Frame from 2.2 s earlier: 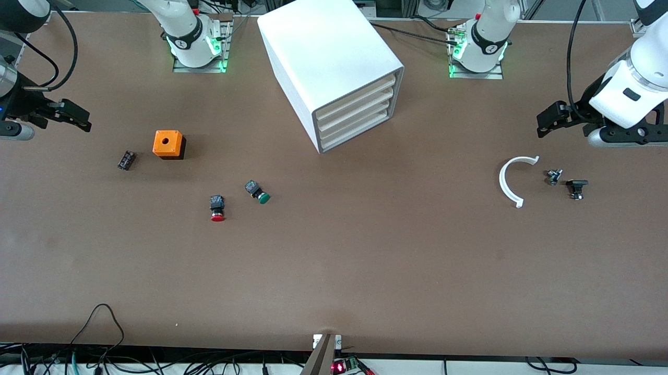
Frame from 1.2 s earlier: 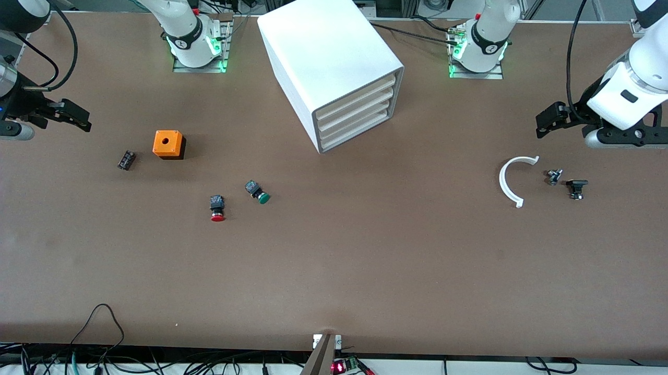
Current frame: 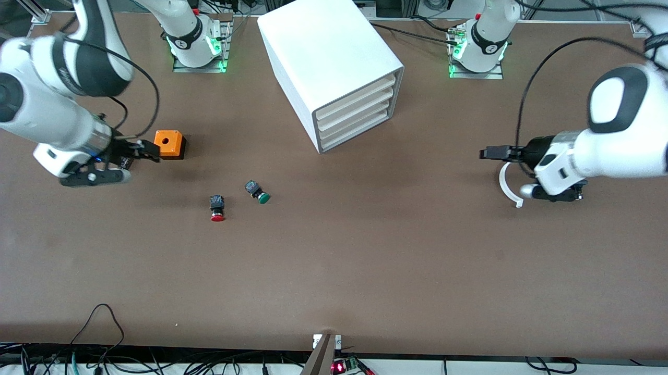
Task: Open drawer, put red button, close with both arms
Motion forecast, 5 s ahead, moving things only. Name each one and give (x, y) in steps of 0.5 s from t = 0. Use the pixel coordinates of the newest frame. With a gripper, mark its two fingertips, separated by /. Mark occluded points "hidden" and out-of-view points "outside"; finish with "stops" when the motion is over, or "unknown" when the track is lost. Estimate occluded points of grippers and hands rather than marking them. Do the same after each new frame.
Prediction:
red push button: (217, 207) (217, 207) (217, 207) (217, 207) (217, 207) (217, 207) (217, 207) (218, 208) (218, 208) (215, 212) (205, 216)
white drawer: (341, 91) (341, 91) (341, 91) (343, 92) (344, 94) (355, 108) (371, 130) stops
robot's left gripper: (482, 155)/(509, 158) (428, 148)/(449, 150) (379, 117)/(398, 119) (359, 107)/(378, 110) (354, 106)/(366, 108) (386, 144)/(394, 144) (401, 162)/(412, 163) (485, 183)/(500, 184) (560, 137)/(593, 145) (556, 126)/(600, 130) (556, 129)/(600, 132)
robot's right gripper: (121, 162)/(155, 159) (152, 182)/(183, 180) (177, 190)/(206, 185) (186, 197)/(213, 191) (195, 199)/(222, 193) (201, 204)/(227, 198) (201, 207)/(227, 200) (204, 207)/(227, 201) (210, 210)/(221, 207) (209, 212)/(221, 210) (200, 217)/(213, 214)

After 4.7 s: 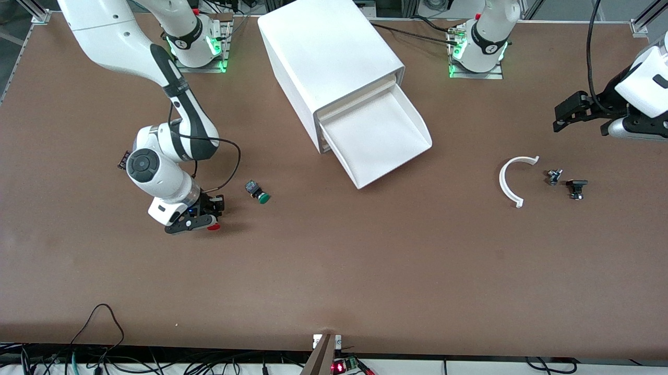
red push button: (213, 215) (198, 218) (211, 212) (259, 191) (307, 171) (356, 150) (365, 142) stops
robot's right gripper: (206, 217)/(218, 214) (191, 218)/(205, 214) (203, 215)/(218, 209) (252, 199)/(266, 190) (298, 186)/(310, 174) (345, 160)/(353, 148) (369, 139)/(371, 127) (366, 145)/(364, 133) (366, 147)/(363, 136) (367, 150)/(363, 129) (360, 158)/(359, 132)

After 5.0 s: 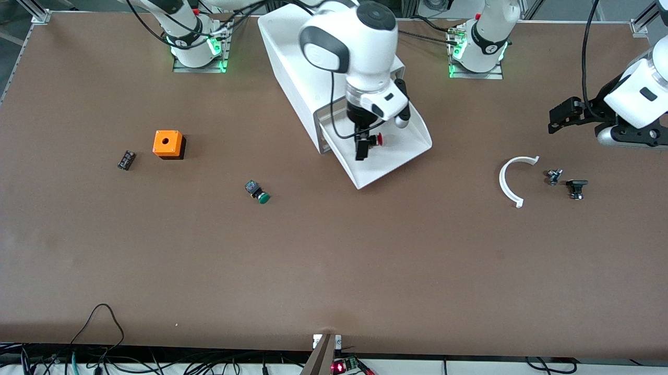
red push button: (368, 141) (368, 141) (368, 141) (368, 141) (366, 139) (350, 116) hidden hidden hidden hidden hidden
white drawer: (374, 133) (374, 133) (374, 133) (374, 133) (371, 131) (352, 107) (343, 93) stops
robot's left gripper: (551, 130)/(594, 133) (535, 142)/(575, 146) (496, 176)/(529, 178) (438, 179)/(468, 175) (404, 168)/(431, 159) (378, 142)/(405, 138) (365, 121)/(392, 119) (367, 123)/(395, 121) (427, 166)/(456, 161) (505, 144)/(544, 146) (546, 129)/(589, 132)
robot's right gripper: (359, 159)/(357, 133) (279, 189)/(294, 159) (232, 202)/(267, 186) (192, 200)/(228, 203) (128, 202)/(164, 213) (95, 195)/(133, 205) (44, 171)/(87, 177) (55, 150)/(97, 156) (43, 138)/(85, 143) (45, 126)/(84, 130) (49, 128)/(87, 132)

